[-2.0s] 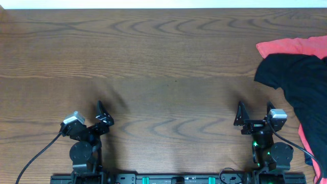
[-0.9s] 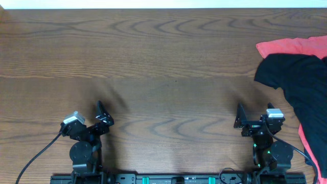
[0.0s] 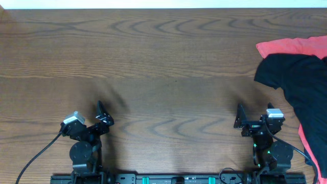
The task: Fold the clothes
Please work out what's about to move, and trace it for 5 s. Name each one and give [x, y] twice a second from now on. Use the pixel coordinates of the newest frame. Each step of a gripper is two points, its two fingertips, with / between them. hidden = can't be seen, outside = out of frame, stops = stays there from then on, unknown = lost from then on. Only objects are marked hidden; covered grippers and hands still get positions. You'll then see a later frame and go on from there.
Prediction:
robot's right gripper: [240, 104]/[267, 104] [237, 105]/[264, 104] [241, 91]/[269, 90] [238, 80]/[266, 80] [243, 76]/[271, 78] [278, 71]/[304, 83] [280, 77]/[303, 89] [271, 76]/[292, 88] [266, 74]/[286, 85] [267, 70]/[287, 81] [275, 80]/[275, 80]

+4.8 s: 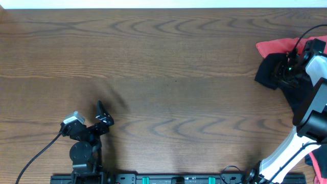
black t-shirt: [306, 94] [306, 94] [310, 92] [303, 90] [295, 88] [274, 82] [239, 82] [198, 89] [182, 92] stops
robot's left gripper: [76, 112]/[100, 103] [76, 112]/[100, 103] [76, 112]/[100, 103] [76, 112]/[100, 103] [74, 110]/[99, 101] [63, 114]/[91, 104] [38, 148]/[72, 133] [32, 153]/[67, 136] [32, 153]/[68, 137] [48, 145]/[79, 133] [69, 120]/[94, 110]
robot's right gripper: [271, 77]/[279, 81] [274, 81]/[274, 81] [286, 61]/[286, 61] [276, 46]/[276, 46] [255, 52]/[255, 52] [241, 41]/[241, 41] [198, 42]/[198, 42] [150, 64]/[150, 64] [125, 99]/[130, 90] [163, 72]/[179, 60] [174, 94]/[186, 86]

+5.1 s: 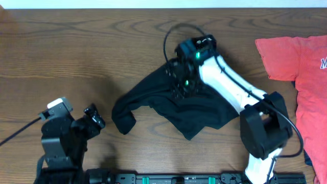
robot's left gripper: [70, 117]/[95, 107] [73, 112]/[97, 101] [73, 110]/[96, 100] [73, 110]/[96, 100] [73, 110]/[96, 99] [73, 110]/[96, 99] [73, 110]/[96, 100] [86, 114]/[107, 105] [111, 116]/[134, 110] [118, 113]/[139, 109] [127, 106]/[128, 106]
robot's right gripper: [174, 102]/[187, 94] [184, 130]/[200, 121] [176, 152]/[192, 141] [183, 143]/[200, 137] [181, 135]/[195, 131] [186, 133]/[190, 132] [190, 134]/[190, 134] [197, 100]/[197, 100] [210, 83]/[210, 83] [213, 83]/[213, 83] [213, 83]/[213, 83]

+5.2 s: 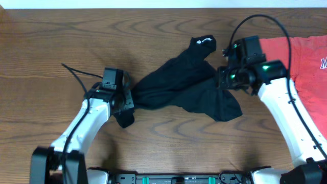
black t-shirt: [183, 87] [182, 78] [168, 72] [176, 81] [181, 73] [141, 17] [131, 43] [134, 48] stops
robot's left gripper: [125, 102]/[126, 102] [107, 76]/[108, 76] [80, 71]/[81, 71] [71, 68]/[72, 68] [106, 31]/[107, 31] outside outside [117, 5]/[122, 5] [103, 10]/[124, 11] [101, 10]/[124, 11] [92, 9]/[119, 10]
robot's right gripper: [218, 78]/[218, 78] [249, 35]/[249, 35] [282, 5]/[282, 5] [309, 19]/[309, 19] [275, 8]/[275, 8] outside outside [253, 17]/[264, 19] [238, 25]/[254, 27] [198, 54]/[209, 53] [171, 52]/[184, 49]

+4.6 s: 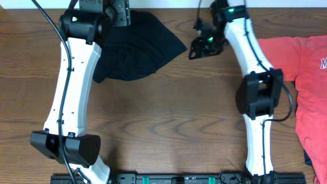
black t-shirt: [134, 48] [134, 48] [134, 48] [134, 48] [138, 47] [170, 44] [221, 53] [212, 58] [203, 63] stops
robot's left gripper: [100, 10]/[123, 11] [90, 12]/[118, 13] [90, 17]/[118, 19] [88, 19]/[116, 20] [85, 23]/[114, 25] [89, 25]/[118, 27] [113, 31]/[137, 33] [111, 32]/[134, 30] [117, 33]/[138, 31] [138, 40]/[157, 39] [165, 70]/[178, 71]
robot's right gripper: [188, 58]/[199, 56] [175, 50]/[188, 47] [175, 55]/[188, 52] [174, 49]/[182, 48] [182, 52]/[182, 52] [214, 2]/[214, 2] [201, 3]/[201, 3] outside outside outside outside

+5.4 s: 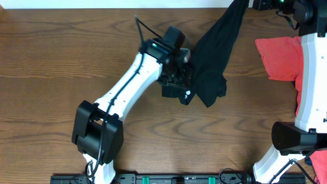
black t-shirt: [205, 63] [205, 63] [205, 63] [198, 56] [180, 40] [167, 34] [176, 42] [169, 66] [176, 85] [184, 64] [176, 63]
robot's left gripper: [176, 83]/[189, 87] [178, 89]/[191, 92] [184, 90]/[189, 91] [165, 86]/[166, 86] [87, 26]/[88, 26] [81, 25]/[81, 25] [67, 29]/[68, 29] [33, 70]/[34, 70] [36, 60]/[37, 60] [96, 29]/[97, 29] [110, 34]/[110, 34]
robot's right gripper: outside outside outside outside outside outside outside outside outside [279, 13]/[279, 13] [261, 22]/[261, 22]

